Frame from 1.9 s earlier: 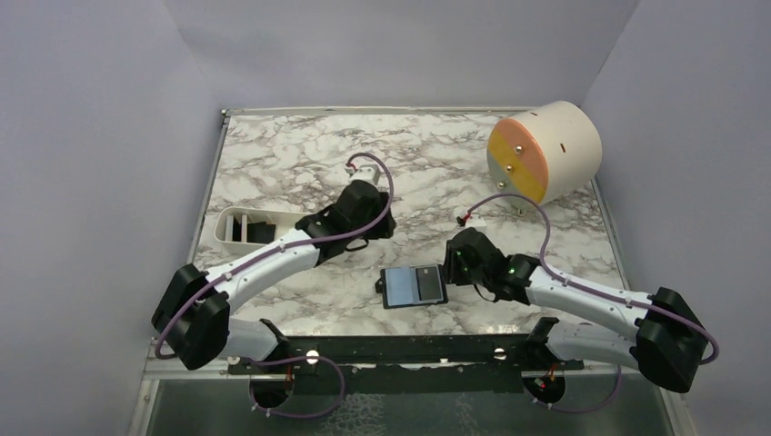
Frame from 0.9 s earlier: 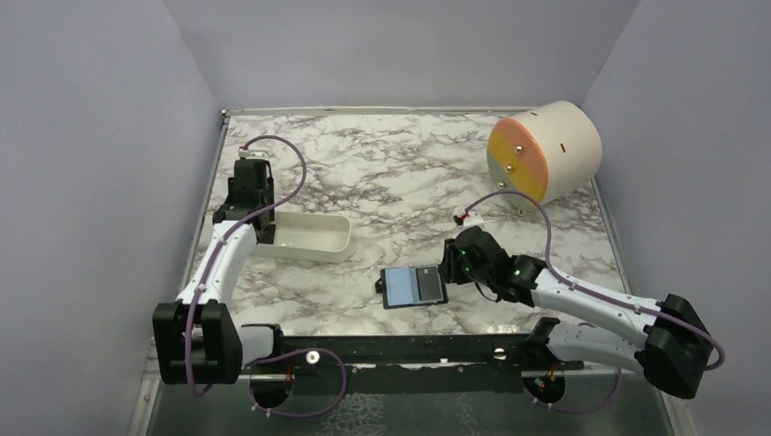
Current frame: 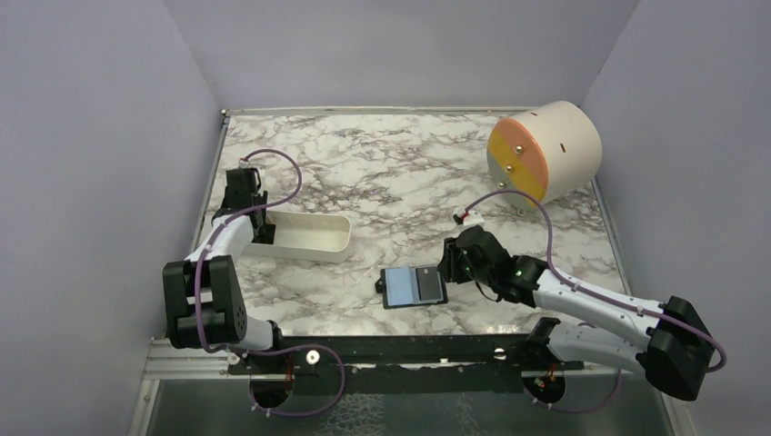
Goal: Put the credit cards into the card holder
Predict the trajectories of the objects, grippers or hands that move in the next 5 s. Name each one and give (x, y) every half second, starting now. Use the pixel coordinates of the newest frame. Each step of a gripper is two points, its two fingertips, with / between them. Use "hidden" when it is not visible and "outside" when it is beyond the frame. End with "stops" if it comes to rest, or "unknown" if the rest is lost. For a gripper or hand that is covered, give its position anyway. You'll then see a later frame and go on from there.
black credit card: hidden hidden hidden hidden hidden hidden hidden hidden hidden (331, 222) (368, 246)
robot's left gripper: (232, 220)/(249, 222) (223, 222)/(239, 223) (222, 223)/(235, 224) (224, 222)/(232, 223) (224, 222)/(231, 222) (225, 221)/(229, 221) (229, 217)/(229, 217) (231, 205)/(231, 205) (272, 189)/(272, 189) (325, 213)/(325, 213) (363, 237)/(363, 237)
robot's right gripper: (439, 267)/(449, 264) (440, 265)/(449, 263) (440, 266)/(450, 264) (440, 266)/(450, 264) (440, 266)/(450, 264) (441, 267)/(450, 265) (441, 267)/(450, 265) (439, 266)/(448, 263) (430, 250)/(439, 248) (407, 241)/(413, 239) (385, 246)/(390, 245)

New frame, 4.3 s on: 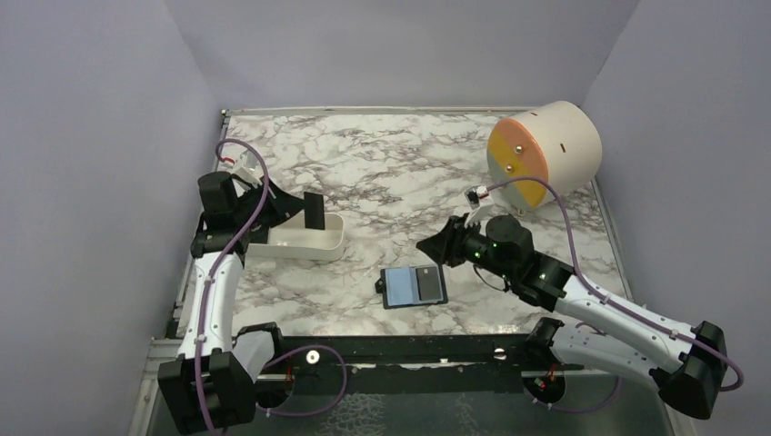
black credit card: (313, 211) (358, 240) (370, 248) (373, 250) (385, 253) (406, 256) (419, 260) (421, 266) (419, 276) (416, 282) (416, 283)
robot's left gripper: (306, 201)/(306, 201) (352, 229)/(352, 229) (364, 235)/(364, 235) (365, 238)/(365, 238) (360, 248)/(366, 242) (356, 261)/(372, 255) (370, 264)/(386, 264) (381, 276)/(392, 277) (392, 278)/(394, 278) (387, 281)/(389, 281) (382, 284)/(384, 284)
robot's right gripper: (418, 243)/(424, 241) (390, 243)/(396, 242) (383, 248)/(389, 247) (378, 250)/(380, 251) (388, 255)/(389, 255) (411, 253)/(412, 253) (421, 265)/(422, 264) (424, 266)/(425, 265) (422, 275)/(423, 274) (417, 282)/(419, 282) (425, 280)/(426, 280)

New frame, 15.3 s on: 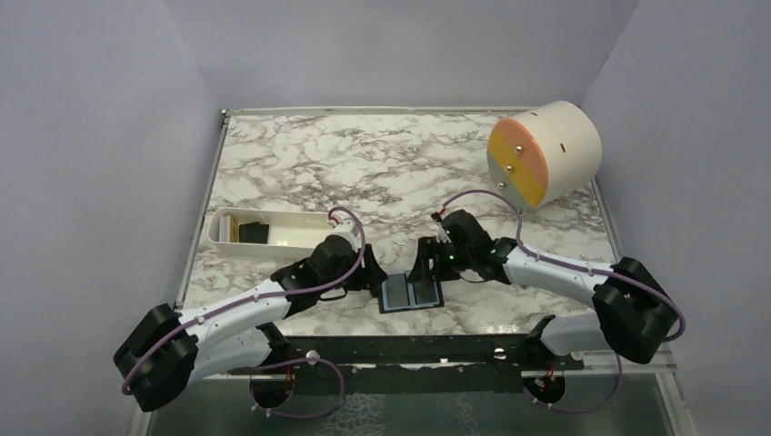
black folding card holder: (411, 291) (410, 290) (405, 292) (401, 296) (398, 297) stops
robot's left gripper: (370, 275)/(386, 275) (366, 283)/(384, 285) (372, 285)/(378, 285) (376, 287)/(379, 287) (379, 287)/(380, 287) (379, 287)/(380, 287) (385, 282)/(386, 282) (380, 287)/(382, 286) (376, 289)/(380, 289) (370, 294)/(375, 293) (366, 296)/(375, 296)
robot's right gripper: (409, 280)/(426, 279) (418, 281)/(442, 280) (414, 283)/(436, 282) (409, 287)/(429, 287) (407, 285)/(426, 285) (401, 282)/(416, 282) (391, 280)/(404, 280) (391, 280)/(400, 281) (402, 288)/(411, 288) (400, 286)/(415, 286) (394, 290)/(409, 288)

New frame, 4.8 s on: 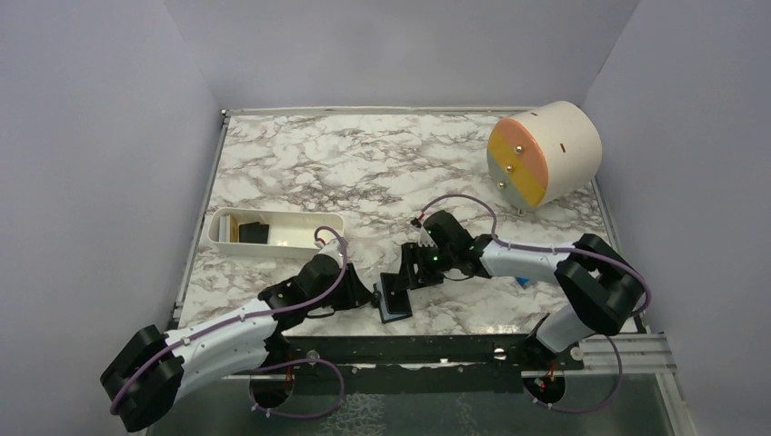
robot's right gripper: (395, 288)/(410, 287) (397, 287)/(407, 286) (397, 284)/(406, 283) (397, 279)/(406, 278) (398, 277)/(407, 276) (399, 277)/(408, 276) (405, 278)/(414, 276) (394, 278)/(403, 276) (391, 285)/(399, 283) stops

